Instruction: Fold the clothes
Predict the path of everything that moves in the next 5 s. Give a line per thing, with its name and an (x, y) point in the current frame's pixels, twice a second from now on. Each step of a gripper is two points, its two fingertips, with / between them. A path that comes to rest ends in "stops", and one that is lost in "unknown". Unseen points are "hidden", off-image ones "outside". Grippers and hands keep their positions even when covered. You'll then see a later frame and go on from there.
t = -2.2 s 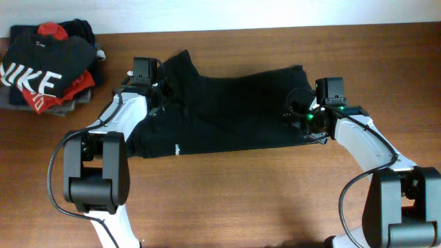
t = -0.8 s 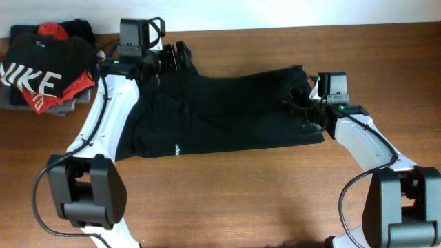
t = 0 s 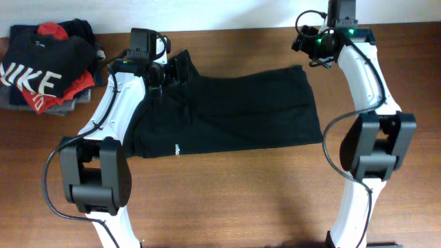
robot's left gripper: (163, 78)/(191, 72) (163, 79)/(191, 73) (162, 80)/(191, 74) (169, 55)/(189, 53) (173, 49)/(192, 50) (178, 48)/(197, 52) (175, 48)/(194, 52) (177, 51)/(192, 54) (183, 52)/(186, 53) (179, 50)/(179, 50) (182, 46)/(182, 46)
robot's right gripper: (294, 42)/(315, 54) (293, 57)/(311, 66) (286, 63)/(303, 72) (284, 63)/(301, 72) (283, 64)/(301, 74) (279, 66)/(298, 75) (279, 66)/(297, 75) (279, 66)/(297, 75) (279, 66)/(297, 75) (283, 68)/(295, 75) (286, 69)/(293, 73)

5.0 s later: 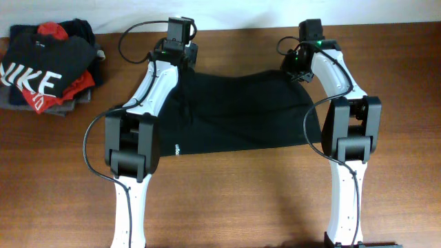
black t-shirt: (218, 112) (218, 112) (218, 111) (219, 111) (219, 111) (219, 110) (220, 112) (220, 116) (220, 120) stops
robot's left gripper: (181, 46)/(181, 46) (182, 46)/(182, 46) (182, 46)/(182, 46) (182, 46)/(182, 46) (179, 40)/(179, 40) (161, 47)/(161, 47) (159, 62)/(159, 62) (152, 73)/(152, 73) (151, 91)/(151, 91) (139, 106)/(161, 104) (148, 97)/(171, 95)
robot's right gripper: (286, 70)/(292, 73) (294, 62)/(306, 69) (292, 64)/(302, 70) (295, 66)/(297, 68) (303, 70)/(303, 70) (312, 67)/(312, 67) (320, 70)/(320, 70) (323, 81)/(323, 81) (325, 91)/(326, 91) (323, 99)/(338, 106) (316, 101)/(341, 109)

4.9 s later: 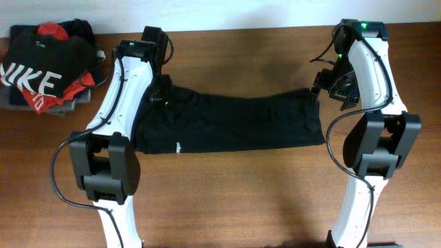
robot's left gripper: (142, 101)/(166, 99) (154, 95)/(177, 94) (160, 104)/(177, 103) (163, 116)/(163, 116) (135, 126)/(144, 126) (122, 127)/(143, 129) (156, 106)/(176, 108) (160, 115)/(177, 119) (165, 120)/(174, 123) (159, 126)/(159, 126) (139, 121)/(155, 124)
robot's right gripper: (316, 101)/(341, 109) (315, 100)/(342, 109) (315, 99)/(342, 108) (311, 97)/(339, 106) (306, 97)/(334, 105) stops

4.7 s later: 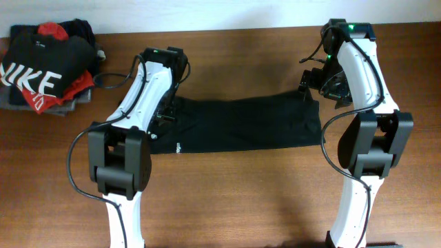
robot's left gripper: (144, 121)/(159, 124) (149, 117)/(155, 118) (196, 106)/(196, 106) (200, 111)/(200, 111) (184, 118)/(184, 118) (171, 114)/(171, 114) (182, 103)/(182, 103) (206, 125)/(206, 125) (204, 129)/(204, 129) (192, 126)/(192, 126) (182, 115)/(182, 115)
robot's right gripper: (304, 98)/(335, 107) (306, 102)/(329, 108) (294, 111)/(295, 111) (293, 123)/(294, 123) (299, 121)/(300, 121) (308, 121)/(308, 121) (304, 109)/(312, 110) (305, 108)/(308, 108) (304, 111)/(307, 111) (313, 105)/(317, 106) (323, 99)/(323, 99)

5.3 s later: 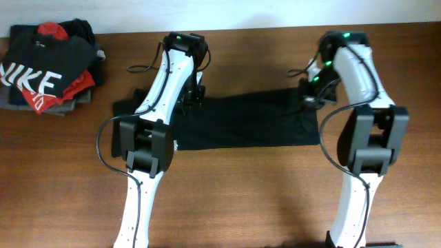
black t-shirt: (216, 123) (218, 123) (225, 123) (225, 123) (225, 123) (225, 123) (225, 123) (225, 123) (225, 123) (225, 123) (233, 123)
robot's left gripper: (186, 112)/(186, 112) (187, 110)/(187, 110) (178, 117)/(178, 117) (164, 118)/(164, 118) (163, 109)/(163, 109) (146, 84)/(179, 84) stops
robot's right gripper: (301, 112)/(302, 112) (296, 126)/(296, 126) (304, 129)/(304, 129) (318, 122)/(324, 122) (327, 121)/(330, 121) (332, 106)/(361, 114) (333, 109)/(353, 117) (323, 111)/(340, 118) (309, 113)/(321, 119) (301, 119)/(309, 123) (308, 125)/(308, 125)

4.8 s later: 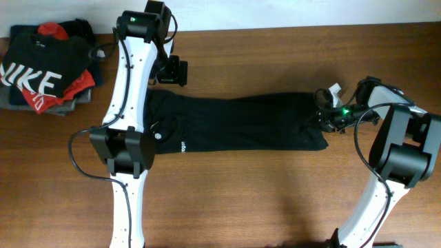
black t-shirt: (225, 123) (246, 123) (258, 123) (246, 123) stops
robot's right gripper: (305, 125)/(306, 125) (331, 123)/(332, 123) (331, 120)/(332, 120) (303, 122)/(319, 121) (301, 121)/(317, 120) (314, 90)/(345, 99) (315, 87)/(337, 100) (296, 93)/(317, 103) (282, 94)/(299, 104) (280, 89)/(295, 99) (296, 105)/(319, 113)

